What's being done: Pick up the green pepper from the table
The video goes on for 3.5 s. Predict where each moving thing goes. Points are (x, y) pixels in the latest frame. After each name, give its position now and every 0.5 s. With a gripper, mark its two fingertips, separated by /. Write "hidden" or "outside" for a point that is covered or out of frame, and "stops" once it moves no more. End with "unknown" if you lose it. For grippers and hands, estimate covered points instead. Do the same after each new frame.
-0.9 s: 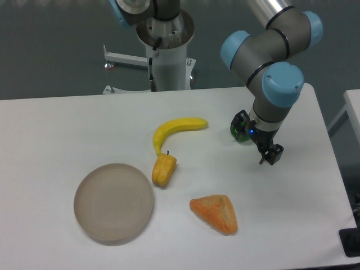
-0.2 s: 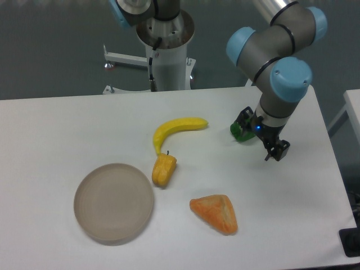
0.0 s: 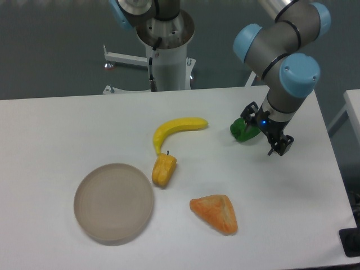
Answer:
green pepper: (246, 129) (246, 129) (246, 129) (248, 131) (251, 134) (253, 136) (255, 145) (256, 149)
gripper: (271, 153)/(248, 131) (266, 137)/(248, 115) (257, 136)/(242, 113) (246, 139)/(237, 125) (255, 136)/(248, 128) (257, 141)/(249, 133) (262, 154)/(253, 146) (262, 154)/(253, 146)

